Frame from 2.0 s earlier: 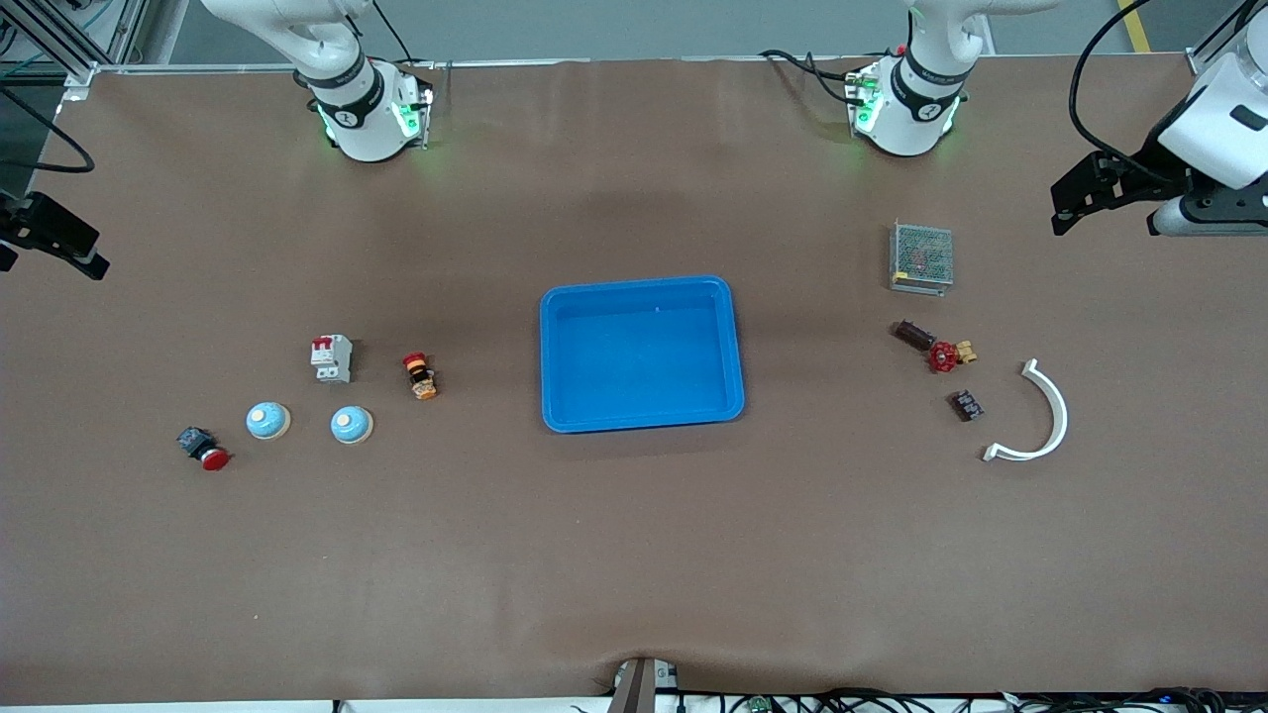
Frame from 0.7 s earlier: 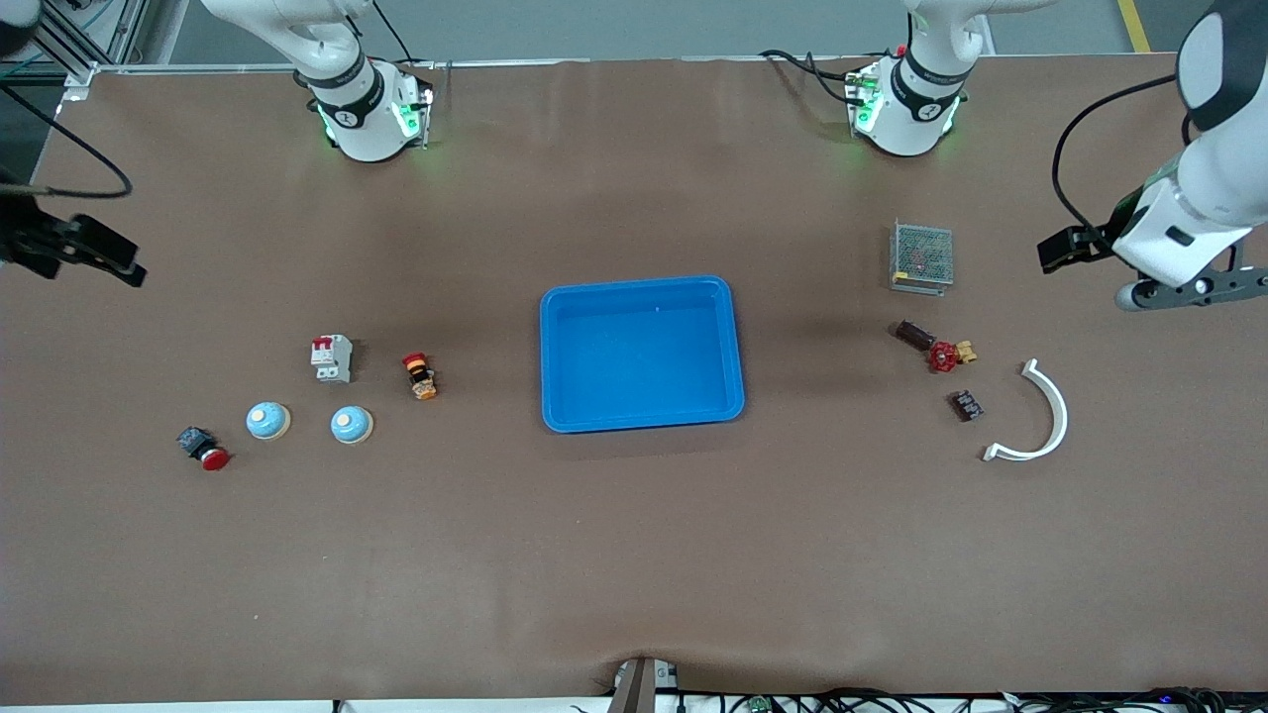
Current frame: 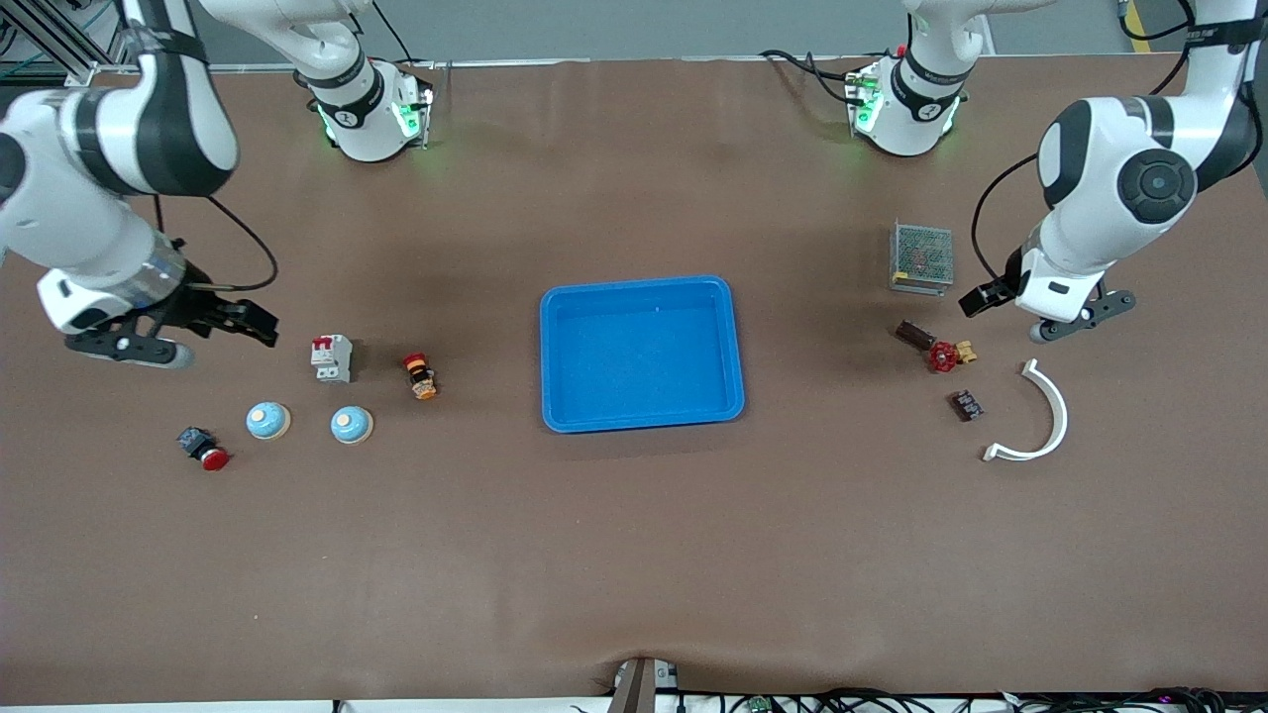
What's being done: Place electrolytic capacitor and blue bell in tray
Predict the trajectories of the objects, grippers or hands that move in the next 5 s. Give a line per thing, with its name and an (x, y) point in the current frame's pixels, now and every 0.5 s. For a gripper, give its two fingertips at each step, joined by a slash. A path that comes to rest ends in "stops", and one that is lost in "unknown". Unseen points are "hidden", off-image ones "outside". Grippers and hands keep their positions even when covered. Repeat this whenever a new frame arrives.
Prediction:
blue bell: (351, 424) (351, 424) (351, 424) (351, 424) (351, 424) (351, 424) (352, 420) (408, 387) (494, 375) (553, 379) (578, 387)
dark cylindrical capacitor: (913, 335) (913, 335) (913, 335) (913, 335) (912, 335) (869, 339) (815, 342) (748, 327) (708, 324) (691, 327) (689, 332)
robot's left gripper: (970, 312)/(1021, 291) (942, 334)/(975, 312) (919, 351)/(945, 328) (911, 349)/(933, 328) (905, 342)/(915, 332) (861, 347)/(870, 335) (809, 350)/(817, 338) (742, 333)/(749, 321) (691, 327)/(699, 314) (687, 328)/(694, 315) (685, 347)/(701, 315)
robot's right gripper: (212, 332)/(272, 340) (281, 355)/(335, 364) (316, 388)/(366, 395) (316, 410)/(365, 418) (320, 419)/(369, 428) (326, 420)/(374, 429) (337, 417)/(370, 426) (390, 382)/(420, 401) (489, 362)/(509, 393) (548, 364)/(564, 397) (579, 365)/(594, 395)

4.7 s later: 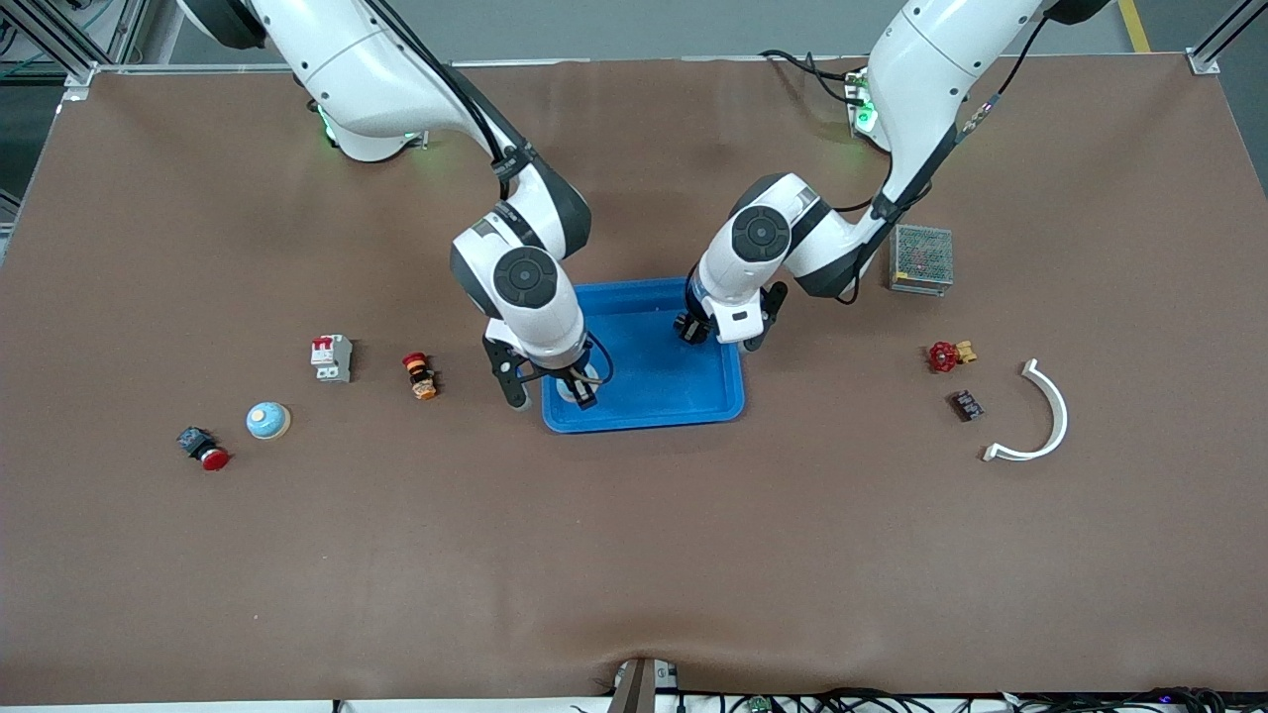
short black capacitor: (965, 404) (965, 404) hidden hidden hidden (965, 404) (965, 404) (965, 404) (965, 404) (944, 410) (904, 413)
robot's left gripper: (685, 333)/(694, 315) (692, 358)/(713, 315) (772, 377)/(796, 327) (873, 393)/(906, 347) (932, 395)/(976, 358) (943, 406)/(988, 378) (948, 412)/(988, 390) (954, 404)/(969, 395) (954, 405)/(970, 396) (938, 410)/(953, 399) (903, 415)/(916, 403)
robot's right gripper: (570, 366)/(586, 397) (579, 367)/(594, 397) (577, 374)/(592, 403) (575, 375)/(592, 405) (559, 376)/(584, 418) (477, 388)/(518, 427) (331, 423)/(384, 451) (258, 424)/(313, 440) (230, 416)/(283, 426) (224, 412)/(275, 421) (242, 416)/(290, 424)

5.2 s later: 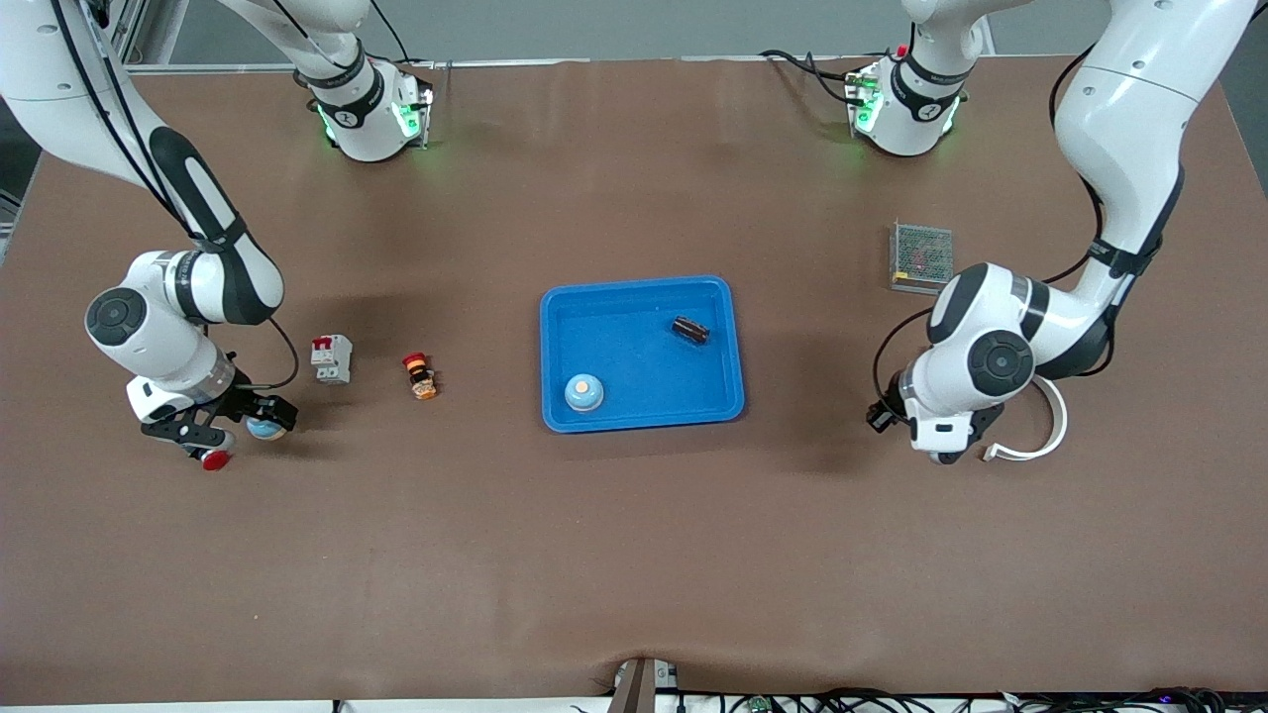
blue bell: (267, 420) (267, 420) (268, 420) (286, 416) (345, 402) (442, 374) (546, 326) (583, 313) (585, 335) stops
short black capacitor: (884, 414) (820, 410) (772, 410) (728, 412) (701, 400) (699, 397) (695, 394) hidden (701, 376) stops
robot's left gripper: (876, 411)/(889, 398) (811, 406)/(822, 391) (759, 405)/(768, 388) (713, 405)/(720, 387) (692, 390)/(697, 372) (690, 385)/(695, 367) (687, 393)/(697, 359) (697, 417)/(717, 369) (751, 425)/(785, 379) (794, 420)/(837, 378) (833, 409)/(885, 372)
robot's right gripper: (240, 418)/(289, 425) (238, 418)/(286, 425) (248, 421)/(282, 426) (270, 415)/(302, 423) (328, 398)/(356, 417) (435, 367)/(454, 396) (538, 309)/(556, 339) (576, 296)/(593, 325) (572, 323)/(588, 352) (575, 324)/(592, 353) (577, 321)/(603, 361)

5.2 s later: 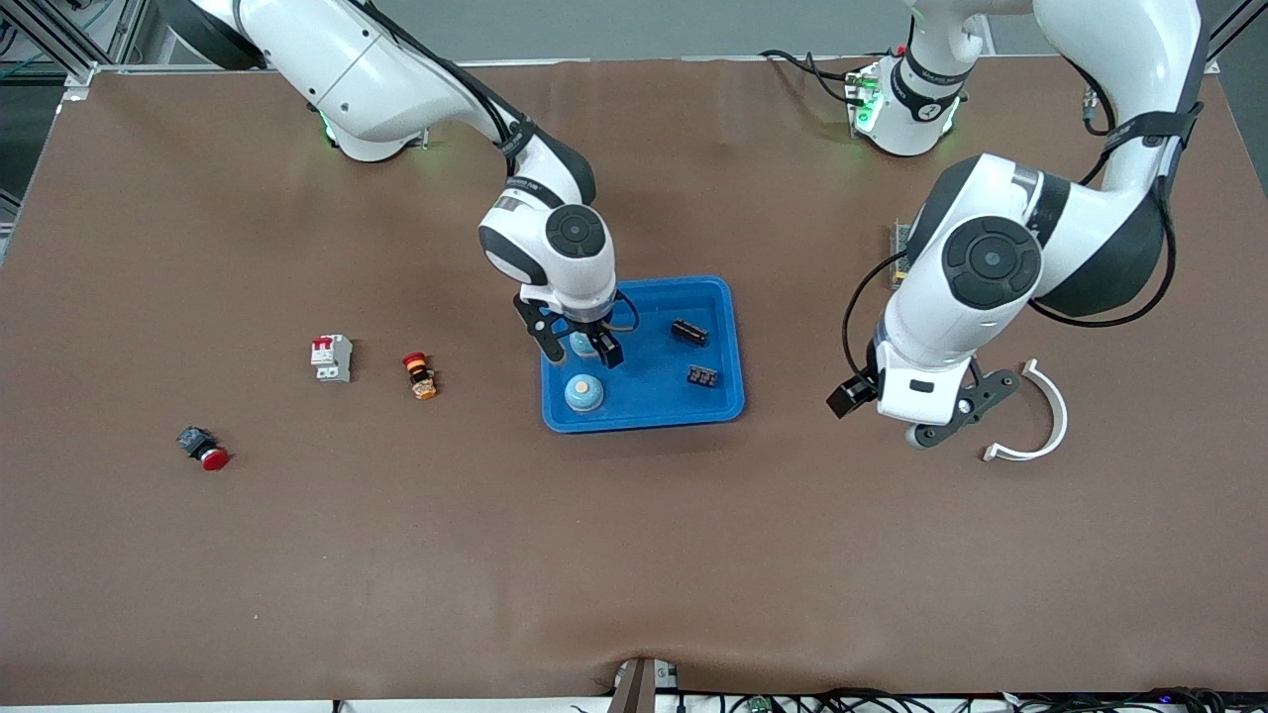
robot's left gripper: (846, 406)/(900, 370) (874, 404)/(930, 369) (945, 388)/(1010, 357) (1022, 357)/(1099, 336) (1056, 335)/(1141, 324) (1101, 272)/(1192, 266) (1107, 238)/(1199, 233) (1111, 217)/(1203, 211) (1112, 214)/(1205, 207) (1099, 227)/(1188, 223) (1081, 231)/(1166, 229)
robot's right gripper: (579, 319)/(606, 359) (559, 318)/(594, 357) (472, 343)/(518, 376) (396, 385)/(451, 406) (345, 411)/(406, 418) (304, 435)/(368, 432) (288, 433)/(354, 427) (218, 364)/(292, 359) (143, 279)/(222, 278) (50, 260)/(132, 265) (15, 264)/(95, 274)

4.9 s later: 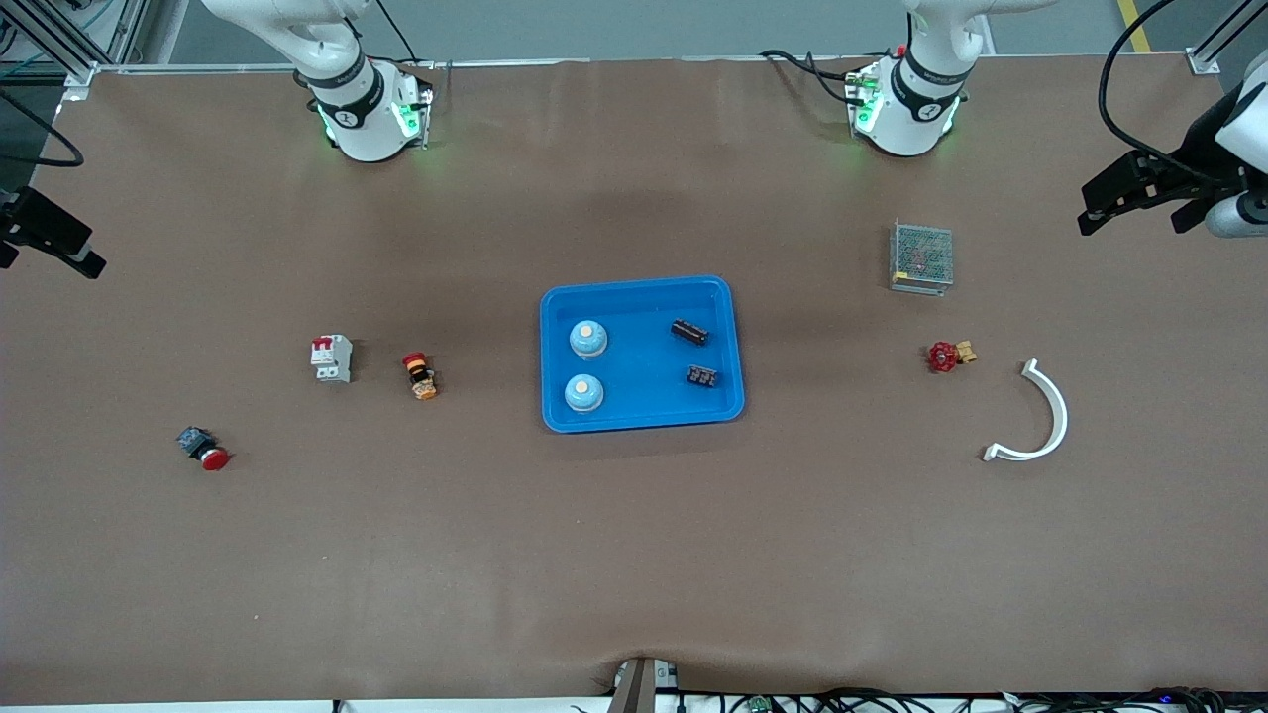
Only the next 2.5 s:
robot's left gripper: (1084, 229)/(1170, 227) (1079, 240)/(1163, 238) (1091, 250)/(1175, 247) (1100, 254)/(1186, 251) stops
robot's right gripper: (19, 263)/(100, 272) outside/(76, 276) (1, 266)/(79, 279) outside/(78, 281) (10, 272)/(90, 283) (50, 276)/(132, 282)

